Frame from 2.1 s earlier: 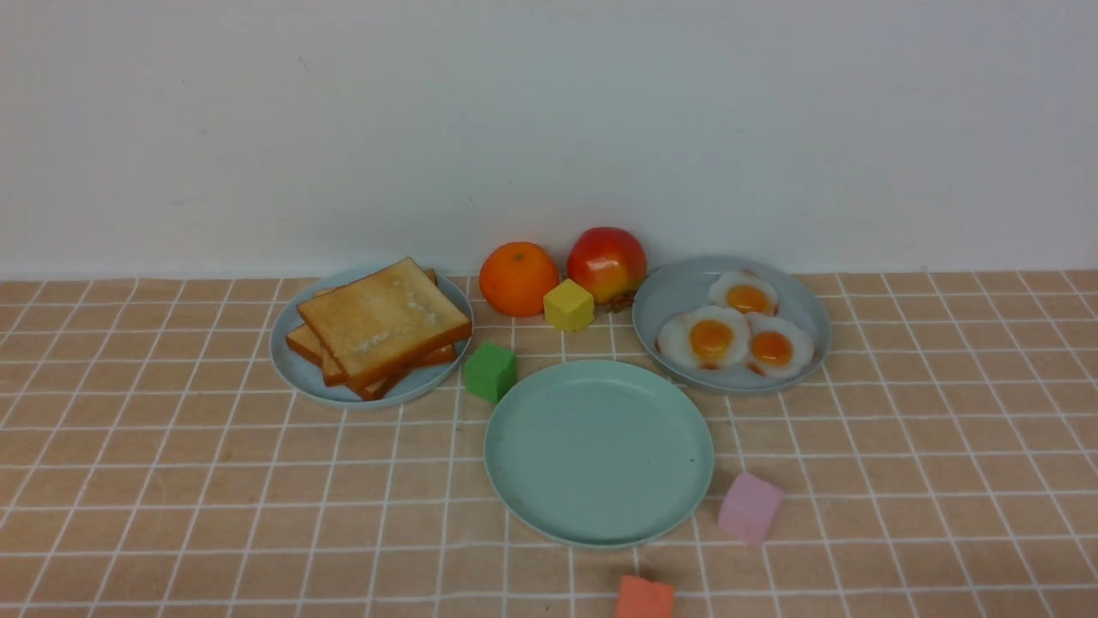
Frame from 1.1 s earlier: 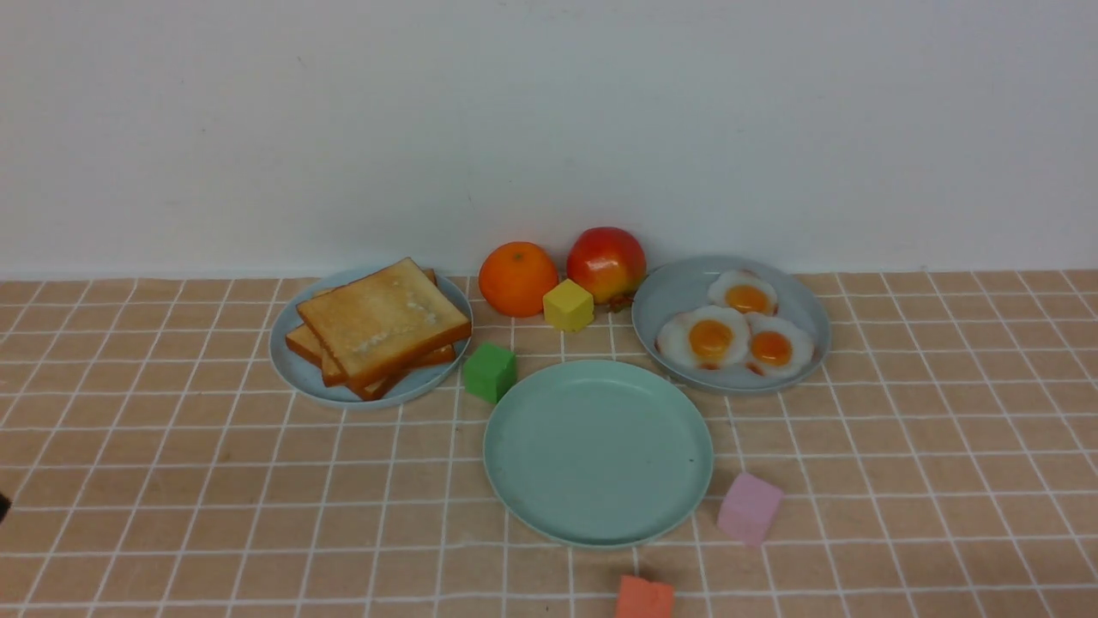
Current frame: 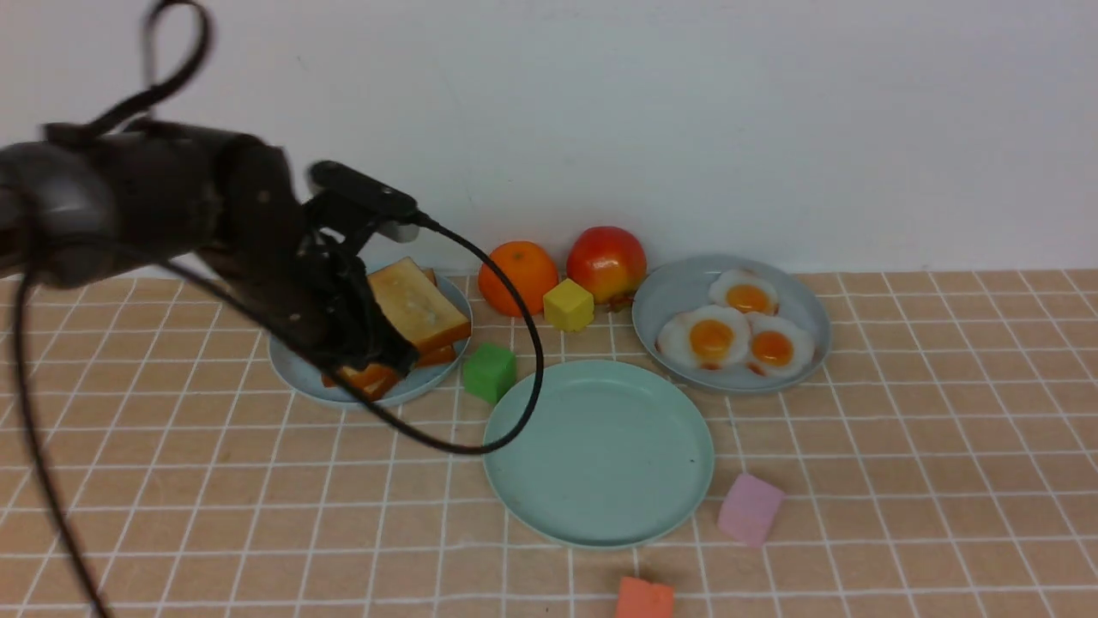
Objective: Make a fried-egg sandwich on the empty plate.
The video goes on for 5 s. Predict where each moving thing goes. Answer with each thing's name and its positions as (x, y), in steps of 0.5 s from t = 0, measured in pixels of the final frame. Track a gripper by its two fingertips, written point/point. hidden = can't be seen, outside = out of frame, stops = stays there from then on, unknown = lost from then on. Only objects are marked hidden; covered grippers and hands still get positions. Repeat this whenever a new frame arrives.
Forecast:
toast slice: (384, 321) (384, 321) (384, 321) (390, 308) (444, 301) (607, 450) (606, 460) stops
robot's left gripper: (363, 356)/(366, 357) (361, 310)/(394, 352) (373, 338)/(404, 379) (385, 344)/(392, 355) (466, 302)/(475, 313) (607, 477)/(613, 489) (579, 441)/(618, 503) (456, 323)/(456, 323) (176, 519)/(176, 519) (209, 484)/(209, 484) (226, 488)/(226, 489)
robot's right gripper: outside outside outside outside outside outside outside (947, 451)/(991, 451) (773, 345)/(809, 351) (738, 313)/(774, 317) (723, 317)/(758, 323)

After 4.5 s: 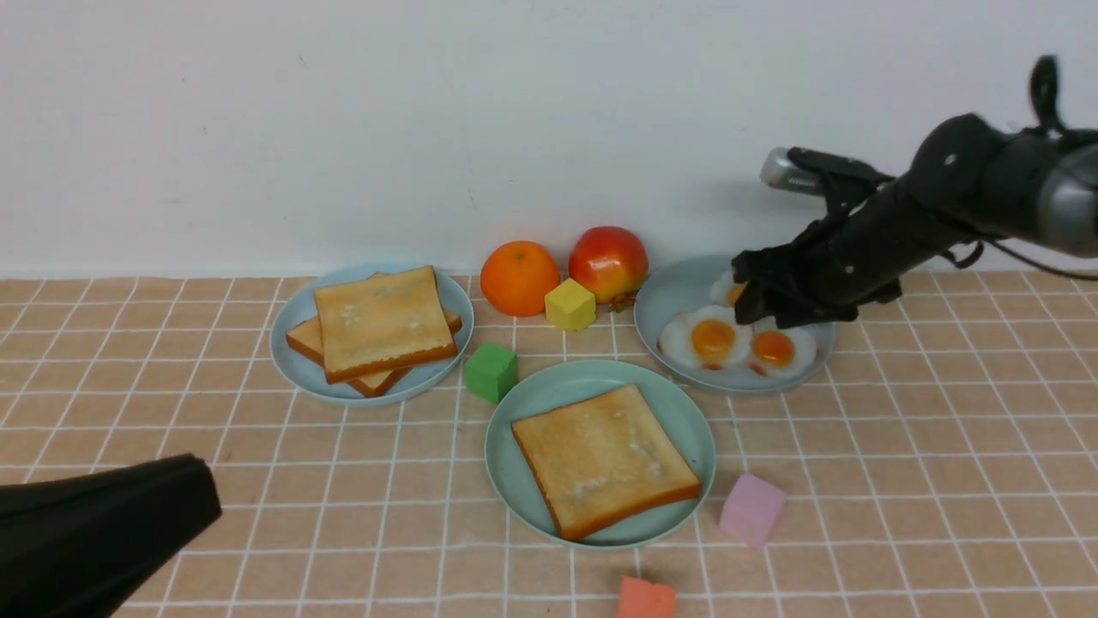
fried egg: (705, 338) (705, 338) (704, 338) (696, 342) (668, 372) (640, 401) (624, 418) (611, 432) (598, 445) stops
robot's left gripper: (209, 484)/(209, 484) (226, 488)/(226, 489) (227, 489)/(227, 489) (228, 490)/(228, 490) (227, 489)/(229, 491) (214, 555)/(216, 557) (204, 561)/(207, 564) (206, 574)/(211, 579) (386, 506)/(387, 506) (397, 338)/(397, 338) (355, 310)/(378, 351)
robot's right gripper: (738, 313)/(774, 317) (723, 317)/(758, 323) (718, 316)/(752, 324) (726, 317)/(743, 321) (733, 294)/(742, 296) (712, 314)/(721, 315) (622, 385)/(631, 388) (612, 405)/(649, 416) (847, 357)/(858, 355) (1029, 450)/(1031, 449) (1083, 454)/(1086, 453)

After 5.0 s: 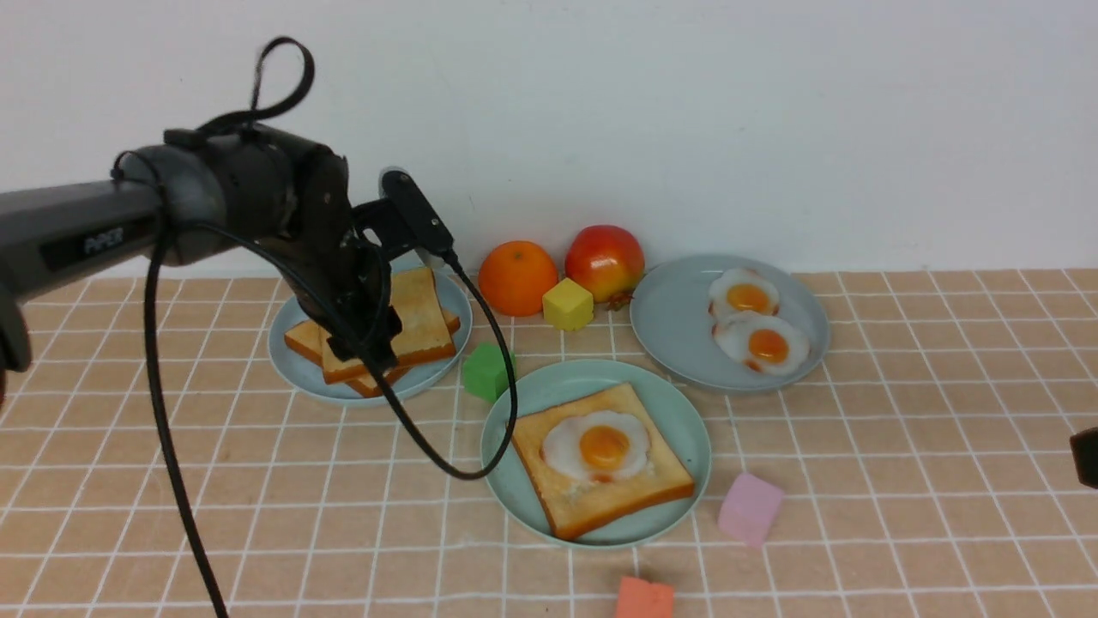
toast slice: (384, 324) (384, 318) (384, 318) (384, 316) (384, 312) (410, 282) (568, 408) (606, 441) stops
robot's left gripper: (355, 310)/(378, 351) (364, 316)/(386, 356) (368, 304)/(388, 345) (372, 330)/(390, 368) (377, 340)/(386, 357) (386, 297)/(395, 307) (609, 450)/(616, 465) (608, 463)/(615, 477) (608, 462)/(615, 477) (605, 453)/(624, 489) (623, 318)/(623, 318)
robot's right gripper: (1083, 454)/(1086, 453) (1075, 457)/(1079, 456) (1072, 462)/(1078, 460) (1063, 463)/(1071, 461) (1059, 463)/(1066, 461) (1060, 463)/(1068, 461) outside outside outside outside outside

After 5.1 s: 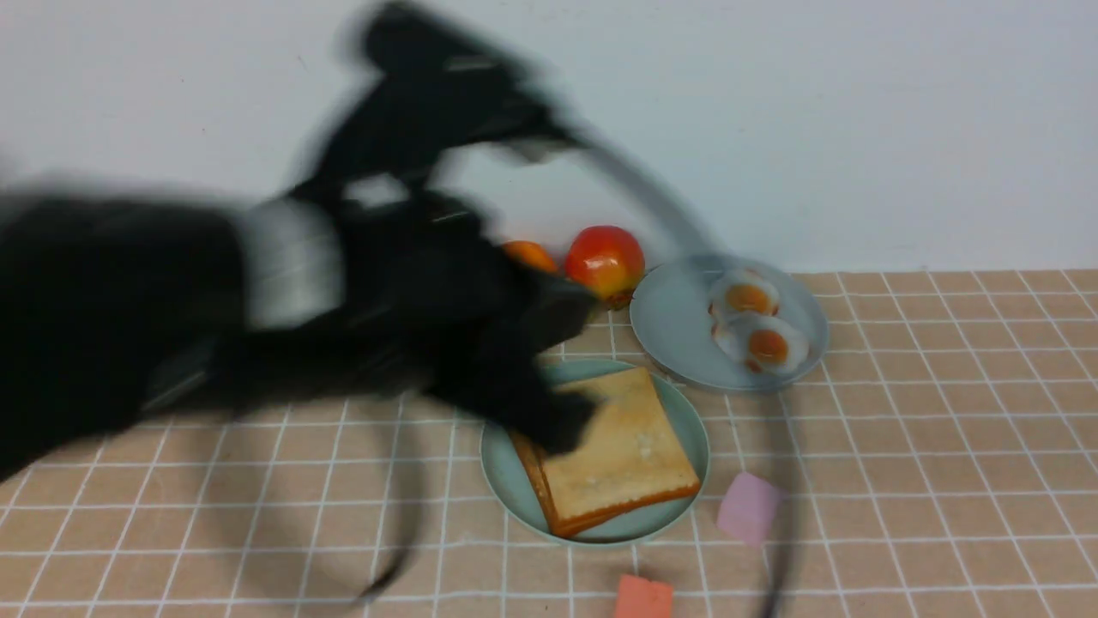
robot's left gripper: (582, 317)/(582, 318) (231, 525)/(231, 525) (215, 595)/(215, 595) (219, 603)/(220, 603) (222, 607)/(222, 607) (225, 614)/(227, 616) (183, 558)/(183, 558) outside outside stops

